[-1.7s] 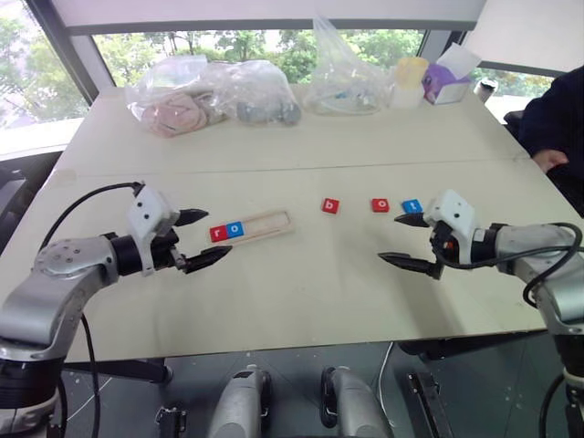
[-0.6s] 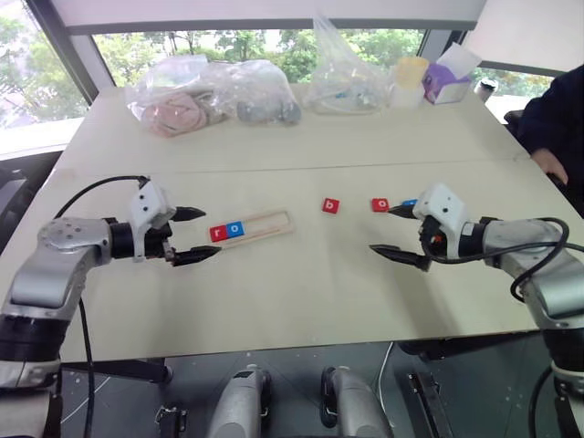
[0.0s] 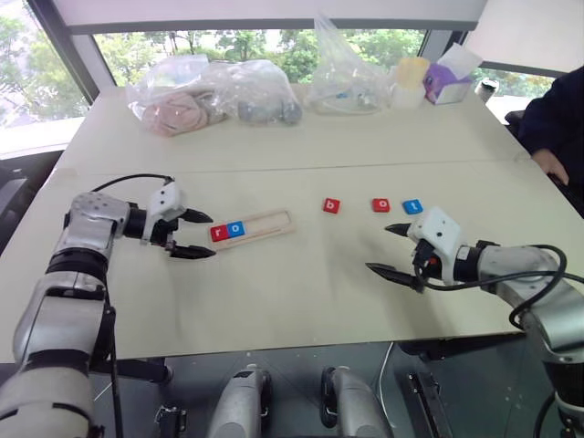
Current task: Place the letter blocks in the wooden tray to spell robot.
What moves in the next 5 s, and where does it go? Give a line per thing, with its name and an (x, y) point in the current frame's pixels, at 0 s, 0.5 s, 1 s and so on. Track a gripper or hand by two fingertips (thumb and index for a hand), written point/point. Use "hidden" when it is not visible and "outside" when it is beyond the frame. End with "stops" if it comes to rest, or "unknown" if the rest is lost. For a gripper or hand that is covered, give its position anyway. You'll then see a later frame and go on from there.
wooden tray: (251, 229) (252, 229) (253, 229) (256, 231) (259, 233) (280, 240) (302, 250) (315, 258) (322, 261) stops
red letter r block: (219, 234) (220, 233) (221, 233) (224, 234) (227, 235) (247, 239) (269, 245) (282, 253) (289, 256) stops
blue letter o block: (235, 229) (236, 229) (237, 229) (240, 230) (243, 232) (263, 237) (285, 245) (299, 253) (306, 256) stops
red letter b block: (331, 205) (332, 206) (332, 206) (335, 208) (336, 210) (344, 212) (350, 213) stops
red letter o block: (381, 205) (381, 206) (381, 206) (383, 208) (385, 210) (394, 213) (400, 215) stops
blue letter t block: (412, 207) (413, 208) (413, 208) (414, 210) (416, 212) hidden hidden (434, 218) stops
left gripper: (214, 221)/(216, 253) (217, 220)/(222, 251) (221, 220)/(227, 250) (225, 221)/(231, 250) (228, 223)/(234, 251) (250, 228)/(253, 256) (273, 234)/(273, 264) (286, 241)/(286, 272) (292, 244)/(294, 276) (293, 245)/(297, 276) (294, 242)/(300, 277)
right gripper: (384, 228)/(365, 264) (385, 229)/(366, 265) (386, 231)/(367, 266) (386, 230)/(366, 266) (386, 229)/(366, 265) (383, 226)/(363, 263) (379, 225)/(358, 261) (375, 225)/(355, 260) (371, 225)/(351, 261) stops
person's hand: (564, 172)/(568, 184) (564, 172)/(568, 185) (564, 173)/(568, 186) (566, 176)/(570, 189) (569, 179)/(572, 192) (577, 184)/(579, 196) (582, 185)/(582, 197) stops

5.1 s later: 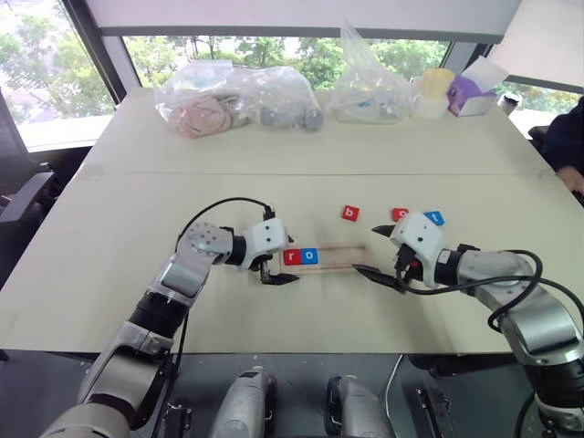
wooden tray: (325, 259) (322, 258) (316, 258) (313, 258) (308, 257) stops
red letter r block: (292, 256) (288, 256) (284, 257) (281, 257) (275, 256) (271, 256) stops
blue letter o block: (309, 256) (306, 255) (302, 255) (297, 255) (292, 254) (287, 254) stops
red letter b block: (350, 213) (347, 212) (342, 211) (337, 210) (331, 209) (326, 207) hidden hidden hidden hidden (387, 248)
red letter o block: (401, 214) (397, 213) (392, 211) hidden hidden hidden hidden hidden hidden (373, 205) (375, 205)
blue letter t block: (434, 218) (430, 216) hidden hidden (408, 207) (407, 207) (405, 207) (402, 206) (400, 205) hidden (405, 206)
left gripper: (294, 241)/(300, 277) (289, 245)/(297, 279) (283, 206)/(298, 242) (259, 197)/(279, 231) (240, 204)/(263, 236) (236, 210)/(260, 241) (233, 211)/(258, 242) (233, 209)/(258, 240) (235, 208)/(260, 239) (239, 209)/(263, 241) (241, 209)/(265, 241)
right gripper: (370, 229)/(351, 265) (371, 232)/(352, 266) (373, 208)/(351, 242) (365, 184)/(339, 207) (347, 187)/(318, 198) (336, 197)/(309, 203) (331, 199)/(300, 204) (328, 199)/(308, 207) (349, 203)/(336, 213) (388, 222)/(372, 229) (397, 240)/(371, 247)
person's hand: (582, 184)/(582, 196) (580, 182)/(582, 195) (575, 180)/(579, 193) (571, 177)/(574, 190) (562, 172)/(565, 186) (555, 168)/(558, 181) (554, 167)/(557, 181) (550, 165)/(553, 178) (551, 164)/(554, 176) (557, 165)/(560, 177) (560, 166)/(563, 179)

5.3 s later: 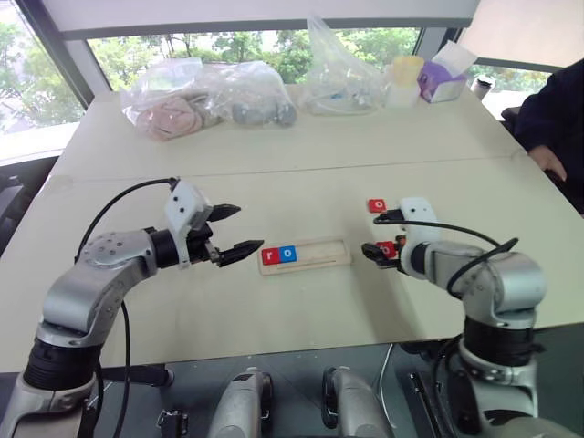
red letter b block: (386, 250) (384, 249) (384, 248) (383, 248) (357, 246) (317, 246) (306, 246) stops
left gripper: (241, 208)/(265, 241) (240, 206)/(264, 239) (239, 205)/(263, 238) (238, 205)/(261, 238) (234, 214)/(257, 249) (229, 229)/(250, 267) (230, 230)/(249, 270) (230, 228)/(250, 267) (232, 225)/(252, 265) (240, 223)/(260, 262) (241, 221)/(260, 260)
right gripper: (401, 238)/(362, 247) (393, 232)/(388, 267) (385, 234)/(389, 266) (380, 238)/(382, 259) (353, 237)/(356, 256) (314, 236)/(316, 255) (302, 237)/(304, 256) (300, 233)/(303, 256) (313, 213)/(315, 245) (383, 182)/(357, 195) (386, 193)/(354, 206)

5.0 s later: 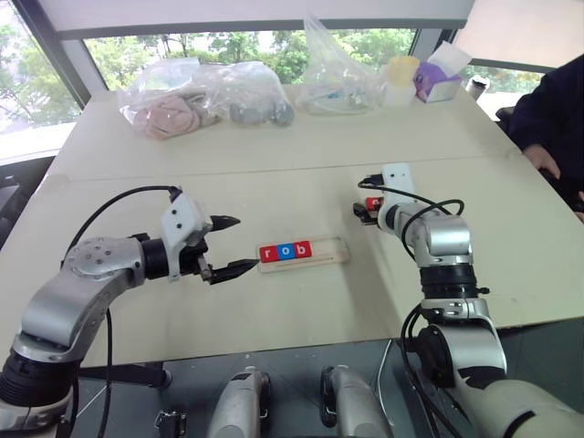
red letter o block: (374, 203) (375, 213) (387, 252) (383, 247) (381, 246) (379, 244) (382, 245) (384, 244) (351, 241) (328, 244) (323, 245)
right gripper: (386, 193)/(354, 206) (382, 208)/(366, 214) (394, 247)/(378, 253) (391, 242)/(374, 249) (389, 239)/(379, 259) (388, 236)/(384, 269) (385, 232)/(383, 263) (384, 235)/(381, 253) (349, 232)/(349, 251) (325, 234)/(327, 254) (321, 234)/(322, 257)

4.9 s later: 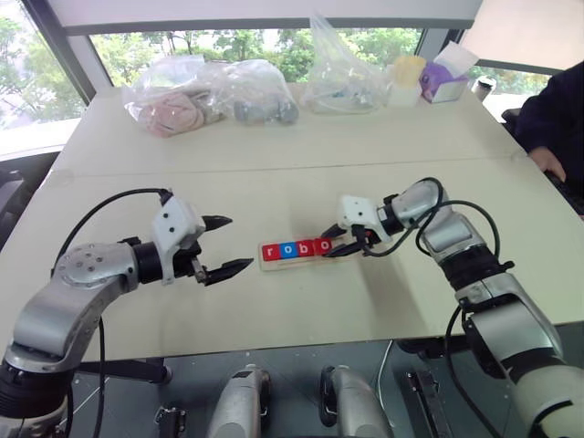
blue letter t block: hidden hidden hidden hidden (407, 204) hidden hidden (405, 204) (402, 211) (393, 242) (386, 242)
left gripper: (233, 220)/(254, 259) (232, 219)/(255, 257) (236, 217)/(258, 256) (242, 217)/(262, 257) (242, 217)/(262, 257) (242, 217)/(262, 257) (245, 215)/(265, 255) (247, 213)/(267, 252) (248, 214)/(267, 253) (250, 218)/(268, 257) (253, 217)/(269, 257)
right gripper: (321, 235)/(322, 255) (318, 227)/(323, 263) (325, 190)/(319, 225) (339, 198)/(333, 234) (334, 209)/(329, 245) (355, 190)/(349, 227) (384, 192)/(368, 218) (413, 194)/(387, 208) (409, 205)/(393, 212) (400, 237)/(383, 243) (390, 233)/(373, 243)
person's hand: (561, 168)/(565, 181) (560, 168)/(564, 181) (561, 168)/(565, 181) (559, 167)/(563, 180) (560, 168)/(564, 181) (561, 168)/(565, 181) (545, 161)/(547, 171) (529, 153)/(530, 162) (537, 151)/(529, 160) outside outside

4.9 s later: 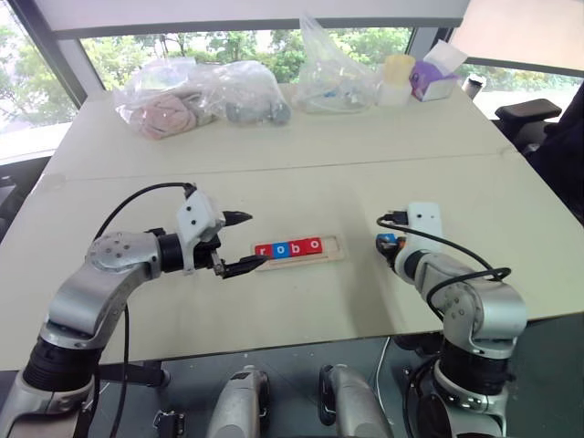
blue letter t block: (386, 241) (384, 244) (383, 244) (383, 244) (365, 242) (341, 241) (332, 241) stops
right gripper: (393, 235)/(376, 242) (378, 221)/(359, 250) (383, 226)/(379, 263) (382, 228)/(382, 263) (363, 229)/(363, 258) (340, 231)/(341, 252) (331, 232)/(332, 252) (329, 232)/(333, 254) (326, 222)/(331, 255) (336, 207)/(336, 242) (341, 201)/(339, 236)

